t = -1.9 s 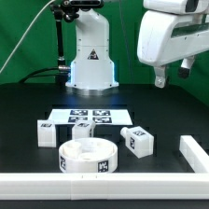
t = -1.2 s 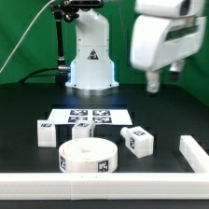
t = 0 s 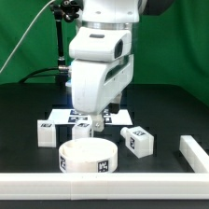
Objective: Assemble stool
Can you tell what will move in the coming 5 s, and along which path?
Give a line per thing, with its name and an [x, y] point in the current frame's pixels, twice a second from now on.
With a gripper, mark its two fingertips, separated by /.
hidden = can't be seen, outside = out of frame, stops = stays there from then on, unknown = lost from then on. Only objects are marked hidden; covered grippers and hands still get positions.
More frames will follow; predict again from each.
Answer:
round white stool seat: [88, 156] [88, 156] [88, 156] [88, 156] [87, 157] [88, 157] [94, 158] [124, 163] [147, 166] [156, 165] [166, 165]
gripper: [100, 128]/[112, 114] [97, 133]/[108, 118] [89, 146]/[99, 130] [88, 151]/[98, 134] [92, 147]/[95, 141] [93, 144]/[94, 143] [95, 144]/[95, 144] [126, 149]/[127, 148] [151, 151]/[152, 150] [170, 152]/[170, 151] [169, 155]/[170, 149]

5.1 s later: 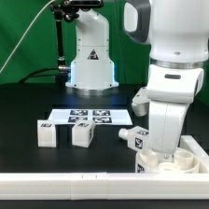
white stool leg: [141, 139] [141, 139] [141, 139] [141, 139] [141, 139] [140, 139] [139, 139] [138, 138] [137, 140] stops
gripper: [168, 158]/[171, 146] [164, 132]/[171, 119] [148, 122]/[165, 113] [138, 125]/[159, 117] [140, 123]/[161, 115] [138, 131]/[159, 122] [138, 134]/[159, 124] [133, 137]/[156, 129] [129, 141]/[154, 137] [127, 147]/[153, 142] [133, 146]/[148, 143]

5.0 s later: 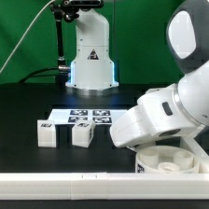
white stool leg: [137, 140] [137, 128] [136, 115] [138, 111] [140, 109] [134, 112] [127, 116] [143, 114] [144, 115] [158, 125] [171, 135]
gripper: [133, 146]/[148, 143] [135, 142]/[148, 140] [131, 115]/[145, 112] [135, 119]/[150, 116] [135, 110]/[151, 108] [127, 110]/[146, 108] [117, 112]/[137, 111] [135, 108]/[155, 107] [137, 110]/[157, 109] [164, 123]/[184, 121] [166, 131]/[185, 128]

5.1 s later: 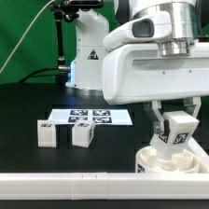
round white stool seat: [168, 165] [167, 165] [166, 164] [166, 163] [165, 162] stops
white stool leg: [174, 136] [178, 138] [178, 141] [177, 143] [175, 145] [174, 146] [174, 146] stops
gripper: [166, 133]/[185, 130] [172, 134]/[191, 131] [171, 139]/[189, 136] [170, 139]/[189, 136] [168, 141]/[187, 138] [166, 142]/[184, 140] [163, 143]/[187, 139] [159, 139]/[195, 135] [157, 126]/[194, 122] [149, 127]/[188, 123] [153, 126]/[191, 119]

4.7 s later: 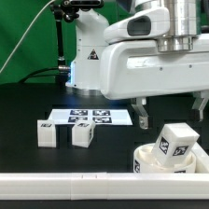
round white stool seat: [165, 162] [165, 162] [165, 162] [165, 162] [165, 162] [165, 162] [159, 161] [161, 162] [163, 160] [165, 160] [167, 163]
white stool leg: [174, 147] [174, 147] [174, 147] [174, 147] [174, 147] [173, 147] [160, 146] [159, 147] [166, 146] [174, 145] [179, 144]
gripper: [151, 128]/[191, 122] [153, 131]/[192, 124] [153, 133]/[192, 126] [151, 135]/[189, 128] [160, 135]/[183, 130] [160, 134]/[180, 130] [145, 133]/[166, 130] [146, 133]/[167, 130] [152, 132]/[175, 132] [168, 130]/[188, 132] [182, 130]/[197, 133]

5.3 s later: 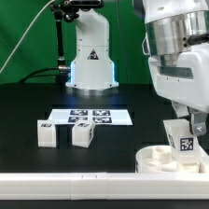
gripper: [187, 129]/[197, 133] [192, 129]/[195, 135] [195, 129]/[194, 136] [199, 110]/[204, 117] [189, 113]/outside [181, 114]/outside [178, 117]/outside [180, 117]/outside [183, 122]/outside [185, 132]/[198, 121] [184, 139]/[195, 127]

